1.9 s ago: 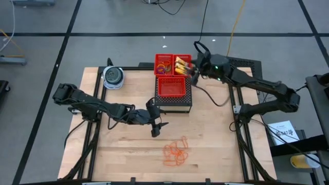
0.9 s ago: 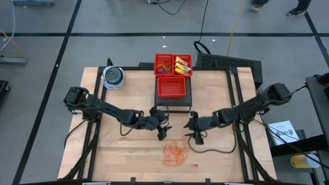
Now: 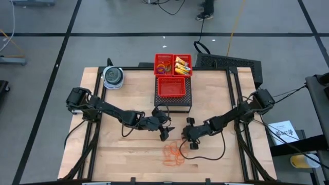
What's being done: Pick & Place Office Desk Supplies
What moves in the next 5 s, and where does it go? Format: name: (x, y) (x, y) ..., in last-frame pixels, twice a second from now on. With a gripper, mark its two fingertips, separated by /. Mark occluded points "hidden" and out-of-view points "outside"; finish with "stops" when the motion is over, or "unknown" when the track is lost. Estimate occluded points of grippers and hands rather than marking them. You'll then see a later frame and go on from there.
orange rubber band: (184, 142) (181, 135) (179, 122) (178, 87) (177, 89) (177, 90) (179, 91) stops
robot's left gripper: (171, 119)/(175, 128) (169, 116)/(173, 125) (156, 110)/(161, 120) (154, 114)/(159, 122) (155, 112)/(160, 119) (155, 111)/(160, 118) (155, 110)/(160, 117) (155, 110)/(160, 118) (155, 110)/(160, 117) (156, 113)/(161, 121) (162, 131)/(163, 141)
robot's right gripper: (184, 137)/(184, 134) (184, 135)/(184, 135) (176, 117)/(176, 117) (178, 82)/(178, 82) (177, 85)/(179, 80) (177, 88)/(179, 81) (181, 87)/(183, 80) (181, 85)/(183, 78) (179, 85)/(182, 79) (180, 91)/(182, 84) (186, 99)/(187, 92)

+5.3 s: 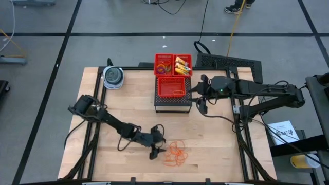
orange rubber band: (167, 153) (165, 153) (164, 153) (158, 147) (159, 130) (165, 105) (167, 86) (170, 85) (170, 88) stops
robot's left gripper: (166, 141)/(166, 151) (162, 142)/(164, 151) (158, 148)/(158, 150) (153, 139)/(153, 140) (157, 130)/(157, 130) (167, 101)/(167, 102) (167, 80)/(168, 81) (168, 78)/(170, 81) (165, 78)/(170, 86) (164, 80)/(169, 85) (163, 81)/(167, 87)
robot's right gripper: (188, 99)/(188, 92) (189, 99)/(189, 92) (196, 98)/(197, 92) (197, 102)/(198, 97) (198, 105)/(199, 99) (202, 104)/(202, 98) stops

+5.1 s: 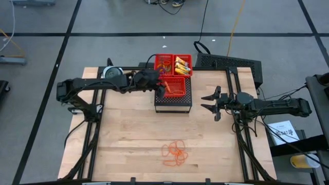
orange rubber band: (166, 151) (166, 151) (166, 151) (165, 150) (165, 149) (164, 148) (166, 141) (169, 121) (172, 98) (171, 93) (170, 88)
robot's left gripper: (162, 81)/(167, 86) (168, 100)/(170, 107) (162, 129)/(160, 138) (166, 143)/(164, 152) (165, 143)/(164, 150) (164, 146)/(164, 146) (166, 138)/(165, 139) (170, 118)/(170, 119) (172, 88)/(172, 89) (169, 75)/(169, 76) (167, 74)/(170, 79)

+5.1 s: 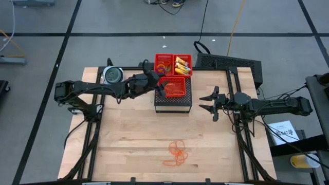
orange rubber band: (179, 145) (179, 145) (179, 145) (179, 145) (179, 145) (179, 145) (179, 145) (181, 142) (181, 134) (178, 122) (173, 104)
robot's left gripper: (166, 74)/(170, 80) (167, 81)/(171, 89) (169, 112)/(169, 121) (171, 134)/(170, 142) (173, 132)/(174, 140) (179, 124)/(180, 132) (180, 123)/(181, 131) (180, 123)/(181, 131) (179, 117)/(180, 126) (163, 105)/(163, 115) (153, 100)/(156, 108)
robot's right gripper: (199, 104)/(200, 99) (199, 104)/(200, 99) (199, 104)/(200, 99) (195, 119)/(194, 113) (188, 145)/(186, 139) (185, 151)/(183, 145) (184, 148)/(182, 144) (184, 143)/(184, 143) (183, 136)/(183, 136) (180, 121)/(180, 121) (175, 104)/(175, 104)

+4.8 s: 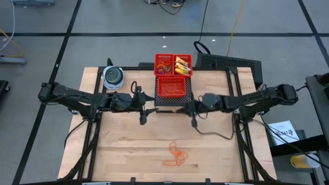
orange rubber band: (174, 113) (174, 94) (175, 86) stops
orange rubber band: (182, 156) (182, 156) (182, 156) (182, 156) (182, 156) (182, 156) (182, 156) (182, 156) (182, 156) (181, 152) (184, 146)
orange rubber band: (179, 159) (179, 159) (179, 159) (179, 159) (179, 159) (179, 159) (179, 159) (179, 159) (179, 159) (180, 156) (183, 149)
robot's left gripper: (157, 100)/(159, 109) (147, 95)/(150, 103) (148, 97)/(151, 104) stops
robot's right gripper: (176, 112)/(176, 112) (174, 90)/(174, 90) (176, 86)/(177, 85) (176, 90)/(177, 84) (176, 112)/(175, 106) (182, 133)/(179, 127) (185, 149)/(184, 143) (186, 155)/(185, 149) (184, 152)/(183, 148) (184, 145)/(184, 145) (184, 143)/(184, 143)

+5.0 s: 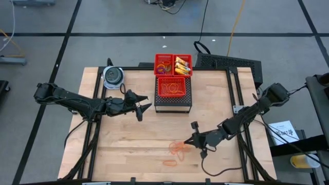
orange rubber band: (184, 146) (180, 139) (177, 118) (176, 93) (178, 86) (176, 87) stops
robot's left gripper: (149, 97)/(152, 104) (149, 97)/(152, 104) (149, 97)/(152, 104) (149, 97)/(152, 104) (149, 97)/(152, 104) (149, 97)/(152, 104) (149, 97)/(152, 104) (149, 97)/(152, 104) (149, 97)/(153, 103) (159, 114)/(161, 119) (177, 138)/(178, 147)
robot's right gripper: (184, 143)/(184, 143) (179, 135)/(179, 135) (174, 113)/(174, 113) (176, 87)/(176, 87) (178, 81)/(178, 80) (177, 82)/(179, 79) (180, 95)/(181, 90) (196, 121)/(195, 117) (202, 127)/(201, 124) (204, 126)/(203, 123) (203, 123)/(202, 120)

